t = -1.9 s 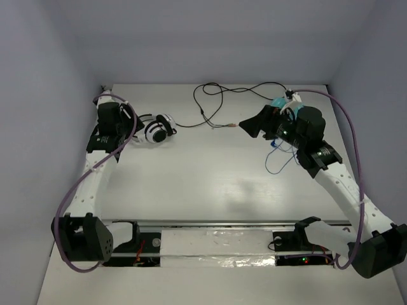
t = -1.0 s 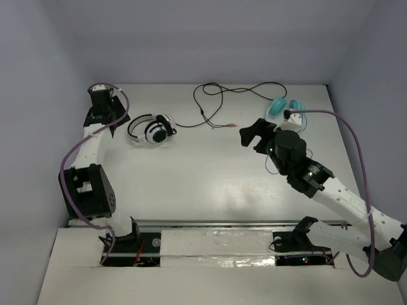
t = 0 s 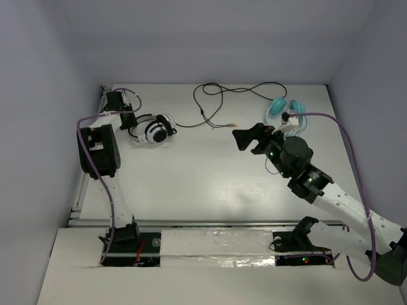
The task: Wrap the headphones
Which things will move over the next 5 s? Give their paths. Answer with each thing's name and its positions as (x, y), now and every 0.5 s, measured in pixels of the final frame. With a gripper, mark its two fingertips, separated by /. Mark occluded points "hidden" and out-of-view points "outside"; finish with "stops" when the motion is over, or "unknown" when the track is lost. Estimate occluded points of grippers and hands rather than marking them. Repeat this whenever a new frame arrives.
black and white wired headphones: (155, 129) (160, 107) (170, 106) (184, 115) (191, 118) (194, 116) (191, 95) (182, 85) (174, 90) (182, 123) (192, 142)
robot's left gripper: (132, 128)/(137, 126) (137, 125)/(139, 124) (146, 112)/(148, 111) (157, 117)/(159, 117) (162, 119)/(164, 118) (164, 114)/(166, 114) (165, 98)/(167, 98) (147, 87)/(150, 87) (139, 99)/(141, 98) (147, 128)/(149, 127) (159, 149)/(162, 149)
robot's right gripper: (234, 129)/(252, 130) (216, 123)/(235, 122) (227, 110)/(238, 104) (210, 132)/(218, 119) (203, 117)/(210, 103) (196, 123)/(199, 112) (191, 131)/(189, 124) (191, 166)/(188, 165) (181, 171)/(181, 168) (189, 164)/(189, 164) (202, 134)/(202, 134)

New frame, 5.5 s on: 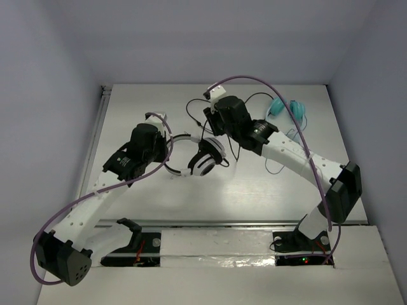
black and white wired headphones: (200, 156) (203, 155) (208, 148) (213, 150) (214, 152) (212, 149) (207, 134) (202, 113) (195, 98) (193, 127) (193, 151)
robot's left gripper: (166, 149)/(168, 150) (171, 149)/(173, 150) (171, 139)/(174, 139) (182, 138)/(184, 138) (182, 139)/(184, 140) (179, 136)/(181, 137) (173, 122)/(176, 123) (163, 105)/(166, 105) (149, 92)/(152, 92) (148, 120)/(151, 120) (160, 145)/(162, 145)
robot's right gripper: (211, 121)/(218, 117) (208, 121)/(214, 118) (208, 136)/(216, 129) (195, 140)/(197, 132) (200, 120)/(200, 120) (217, 103)/(217, 103) (199, 138)/(199, 138) (196, 162)/(196, 161) (192, 175)/(192, 173) (194, 189)/(194, 189) (202, 151)/(202, 151)

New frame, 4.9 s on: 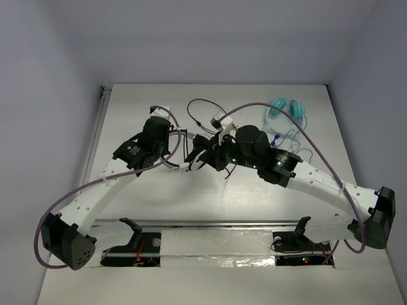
black and white wired headphones: (191, 150) (197, 154) (201, 157) (205, 155) (209, 145) (213, 130) (216, 110) (196, 93) (185, 116) (194, 143) (208, 157)
robot's left gripper: (160, 143)/(162, 144) (164, 147)/(166, 148) (164, 148)/(167, 148) (173, 147)/(175, 148) (171, 135)/(173, 136) (173, 118)/(176, 119) (180, 102)/(183, 102) (156, 93)/(159, 93) (147, 117)/(150, 116) (165, 144)/(167, 145) (177, 149)/(179, 150)
robot's right gripper: (199, 157)/(199, 157) (211, 129)/(211, 129) (225, 117)/(228, 116) (212, 119)/(216, 117) (208, 136)/(210, 134) (201, 144)/(203, 142) (191, 167)/(192, 164) (192, 197)/(192, 195) (198, 187)/(198, 187) (211, 158)/(211, 158) (228, 128)/(228, 128)

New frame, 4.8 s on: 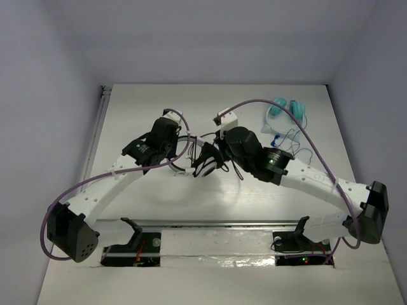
black and white wired headphones: (200, 158) (212, 158) (214, 154) (217, 135) (209, 103) (189, 99) (189, 126) (194, 153) (209, 162) (210, 163) (214, 166)
robot's left gripper: (170, 148)/(172, 148) (182, 150)/(184, 150) (181, 140)/(183, 141) (181, 121)/(184, 121) (168, 98)/(171, 97) (152, 105)/(155, 104) (151, 127)/(154, 127) (158, 143)/(161, 143) (178, 151)/(181, 152) (173, 150)/(176, 151) (183, 150)/(185, 151)
robot's right gripper: (220, 141)/(220, 141) (226, 123)/(231, 121) (216, 134)/(218, 132) (208, 147)/(210, 145) (188, 174)/(189, 172) (182, 208)/(182, 208) (195, 183)/(195, 183) (202, 162)/(202, 162) (224, 128)/(224, 128) (230, 124)/(232, 123) (222, 126)/(225, 125)

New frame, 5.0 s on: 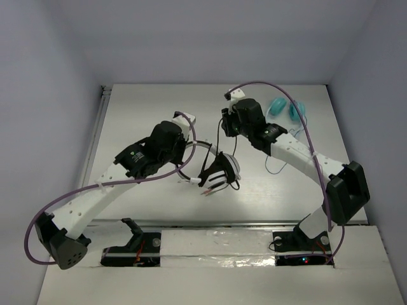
black and white wired headphones: (213, 167) (221, 147) (224, 134) (226, 123) (219, 116) (206, 121) (209, 149) (216, 151) (220, 154) (223, 156) (223, 154)
robot's left gripper: (182, 150)/(184, 151) (187, 130)/(189, 131) (185, 118)/(188, 119) (185, 110)/(188, 110) (176, 99)/(179, 98) (167, 117)/(169, 117) (182, 147)/(185, 147) (187, 155)/(190, 155) (191, 159)/(193, 159) (192, 163)/(195, 163) (196, 162)/(199, 162)
robot's right gripper: (223, 125)/(227, 124) (211, 141)/(213, 139) (207, 148)/(210, 147) (209, 150)/(210, 150) (200, 166)/(200, 165) (197, 187)/(197, 187) (194, 171)/(195, 171) (205, 142)/(208, 143) (211, 128)/(214, 133) (208, 129)/(212, 135) (204, 124)/(210, 132)

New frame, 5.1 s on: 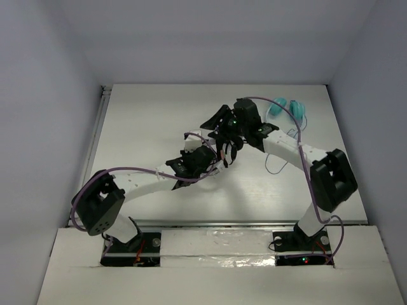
black and white wired headphones: (223, 153) (235, 172) (236, 184) (236, 178) (235, 163) (230, 140) (233, 138) (234, 138) (231, 135) (224, 134) (222, 149)
robot's left gripper: (195, 162)/(198, 162) (202, 168)/(204, 169) (205, 172)/(208, 172) (204, 166)/(207, 167) (197, 149)/(199, 150) (188, 125)/(191, 126) (195, 124)/(197, 125) (195, 122)/(198, 123) (194, 118)/(197, 119) (187, 126)/(190, 126) (187, 149)/(189, 149)
robot's right gripper: (202, 125)/(209, 133) (200, 110)/(211, 118) (208, 120)/(215, 123) (237, 121)/(237, 121) (254, 122)/(257, 122) (249, 137)/(252, 135) (235, 139)/(241, 136) (223, 153)/(226, 150) (217, 157)/(218, 157) (219, 171)/(219, 171) (219, 178)/(219, 178)

